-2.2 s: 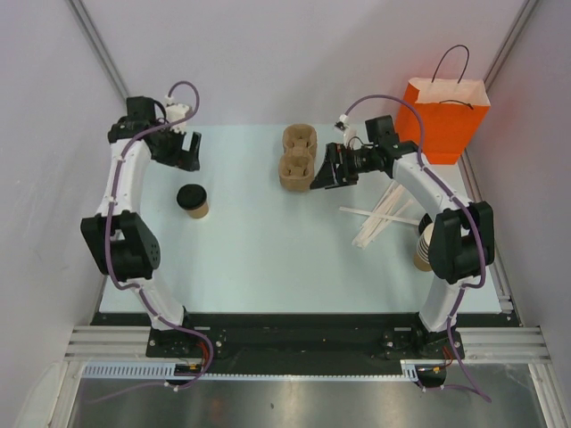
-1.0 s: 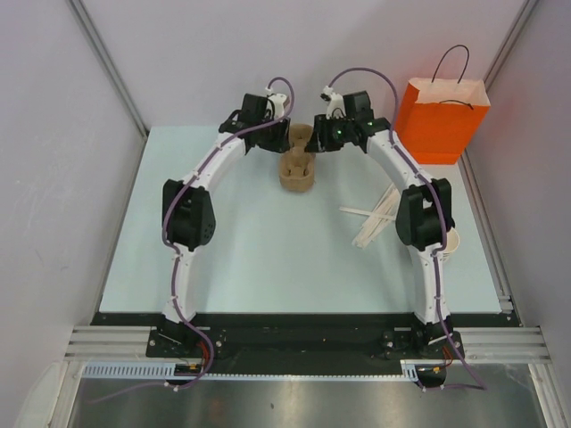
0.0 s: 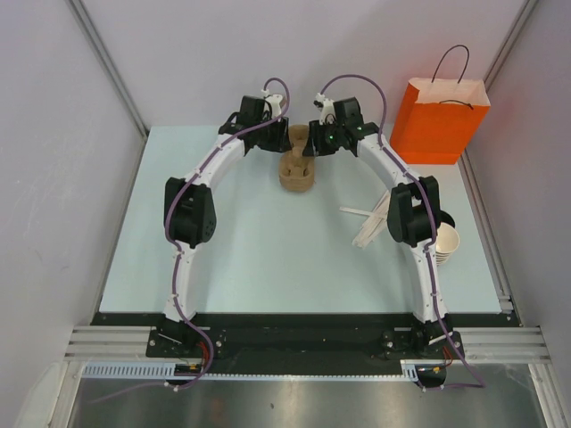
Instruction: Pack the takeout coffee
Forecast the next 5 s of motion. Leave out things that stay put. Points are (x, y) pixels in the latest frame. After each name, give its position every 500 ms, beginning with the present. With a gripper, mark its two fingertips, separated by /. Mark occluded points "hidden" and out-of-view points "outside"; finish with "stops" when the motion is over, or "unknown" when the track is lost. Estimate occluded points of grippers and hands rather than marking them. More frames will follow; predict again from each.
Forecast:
single brown pulp cup carrier: (298, 153) (298, 153) (298, 153) (297, 154) (295, 153) (295, 151) (294, 151) (294, 151) (294, 149) (294, 148) (290, 130)
robot's left gripper: (281, 146)/(291, 148) (281, 145)/(291, 147) (281, 146)/(292, 148) (282, 146)/(292, 148) (280, 146)/(290, 148) (277, 141)/(287, 142) (277, 147)/(287, 148) (280, 150)/(290, 151) (283, 152)/(284, 152) (285, 151)/(285, 151) (280, 132)/(280, 132)
robot's right gripper: (303, 155)/(310, 154) (303, 154)/(311, 152) (304, 154)/(310, 153) (307, 155)/(307, 155) (305, 154)/(305, 154) (303, 151)/(303, 151) (302, 151)/(302, 151) (302, 151)/(302, 151) (303, 151)/(303, 151) (300, 150)/(304, 150) (295, 145)/(312, 144)

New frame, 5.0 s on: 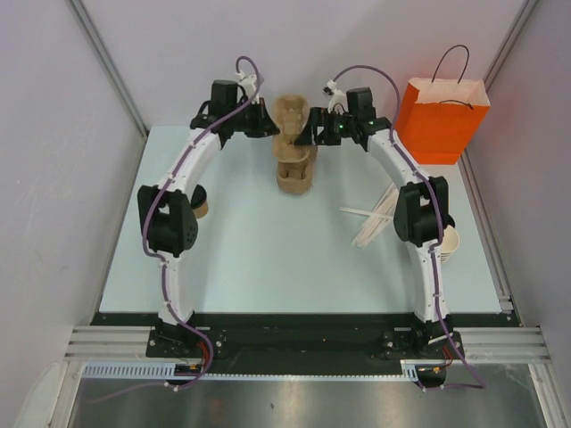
single brown pulp cup carrier: (290, 129) (224, 142) (217, 169) (225, 170) (227, 169) (218, 175) (218, 174) (230, 181) (234, 186) stops
orange paper bag: (440, 120) (440, 120) (440, 120) (440, 120) (440, 120) (440, 120) (440, 120) (440, 120) (440, 120) (416, 123) (387, 125)
robot's left gripper: (278, 131)/(278, 131) (211, 146)/(211, 146) (207, 170)/(207, 170) (218, 173)/(218, 173) (217, 168)/(217, 168) (208, 175)/(208, 175) (207, 174)/(207, 174) (220, 180)/(220, 180) (219, 176)/(237, 175) (220, 160)/(240, 161) (215, 143)/(237, 146)
robot's right gripper: (296, 143)/(313, 143) (317, 119)/(334, 117) (373, 97)/(398, 92) (401, 96)/(430, 91) (401, 96)/(429, 91) (400, 96)/(429, 92) (394, 97)/(422, 92) (395, 98)/(423, 92) (406, 90)/(432, 81) (409, 102)/(414, 101) (408, 83)/(408, 83)

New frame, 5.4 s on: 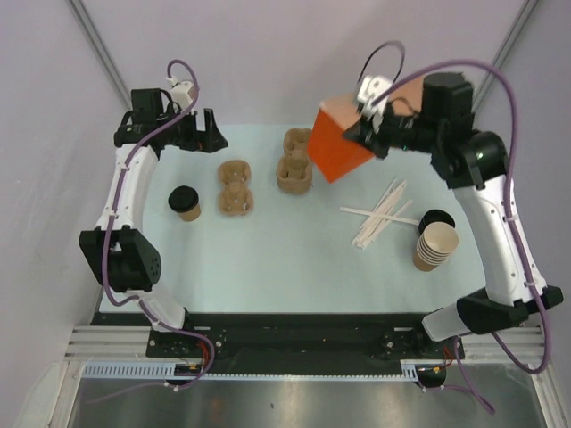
orange paper bag: (364, 128) (331, 194) (325, 223) (317, 234) (331, 235) stops
robot's left gripper: (203, 140)/(226, 143) (197, 165)/(221, 168) (199, 176)/(222, 179) (200, 175)/(223, 176) (202, 177)/(225, 178) (205, 172)/(227, 173) (206, 172)/(227, 175) (202, 158)/(224, 164) (209, 144)/(225, 154) (223, 162)/(231, 168) (223, 160)/(230, 166)
robot's right gripper: (343, 135)/(343, 135) (311, 243)/(311, 243) (316, 265)/(316, 265) (325, 268)/(321, 262) (327, 264)/(313, 235) (337, 159)/(342, 123) (325, 169)/(324, 144) (326, 182)/(325, 167) (329, 179)/(329, 174) stops

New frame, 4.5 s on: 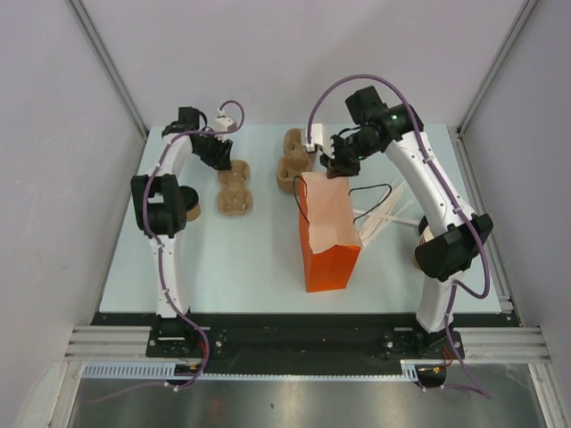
single brown pulp cup carrier: (235, 187) (230, 190) (232, 192) (235, 198) (244, 231) (247, 238) (248, 238) (248, 237) (252, 236) (253, 221) (254, 165)
orange paper bag: (329, 232) (329, 232) (329, 232) (329, 232) (328, 236) (327, 236) (328, 237) (328, 235) (327, 235) (325, 237) (323, 242)
robot's left gripper: (223, 163)/(231, 168) (223, 160)/(230, 165) (229, 167)/(232, 170) (230, 170)/(230, 170) (234, 211)/(234, 211) (231, 212)/(238, 214) (229, 201)/(237, 206) (235, 201)/(240, 207) (237, 208)/(239, 210) (239, 207)/(239, 207) (217, 132)/(217, 132)
robot's right gripper: (328, 177)/(328, 176) (328, 177)/(328, 175) (329, 176)/(328, 174) (329, 176)/(329, 176) (325, 184)/(325, 184) (321, 193)/(325, 181) (326, 184)/(326, 184) (328, 183)/(328, 183) (328, 183)/(328, 183) (327, 186)/(327, 186) (330, 194)/(330, 194)

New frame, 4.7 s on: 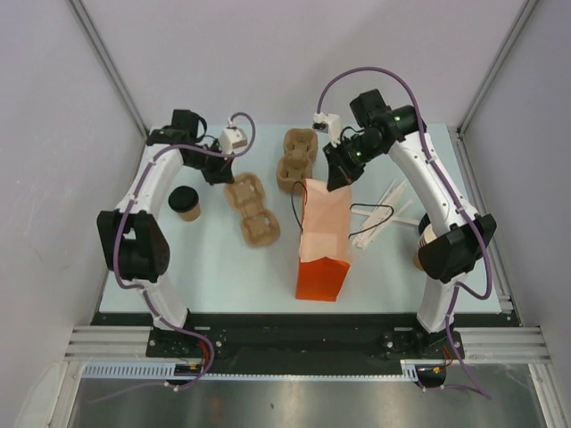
single brown pulp cup carrier: (252, 210) (256, 133) (281, 127) (319, 183) (314, 207) (312, 241) (307, 254) stops
orange paper bag: (324, 240) (322, 243) (321, 245) (320, 245) (315, 244) (312, 246) (309, 247) stops
robot's left gripper: (233, 181)/(233, 181) (202, 87)/(202, 87) (244, 96)/(244, 96) (293, 153)/(293, 153) (299, 180)/(299, 180) (310, 210)/(310, 210) (309, 231)/(309, 231) (308, 236)/(308, 236) (314, 220)/(313, 234) (317, 195)/(317, 226) (227, 134)/(251, 174)
robot's right gripper: (328, 190)/(328, 190) (331, 194)/(331, 194) (330, 194)/(330, 194) (328, 194)/(328, 194) (324, 195)/(324, 195) (322, 195)/(322, 195) (316, 198)/(316, 198) (314, 200)/(314, 200) (316, 199)/(316, 199) (318, 198)/(318, 198) (318, 195)/(318, 195)

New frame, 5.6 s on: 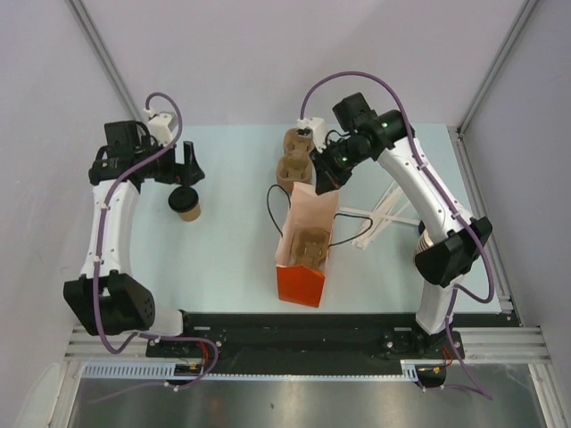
robot's left gripper: (177, 170)/(203, 174) (167, 180)/(195, 181) (167, 194)/(195, 197) (169, 196)/(194, 199) (168, 196)/(194, 198) (170, 196)/(195, 198) (169, 198)/(192, 198) (168, 199)/(190, 200) (163, 194)/(186, 197) (167, 200)/(189, 204) (167, 201)/(190, 205)
robot's right gripper: (318, 192)/(318, 192) (320, 190)/(322, 188) (321, 190)/(326, 185) (322, 189)/(327, 184) (322, 189)/(327, 184) (323, 189)/(328, 184) (323, 189)/(328, 184) (323, 189)/(327, 185) stops

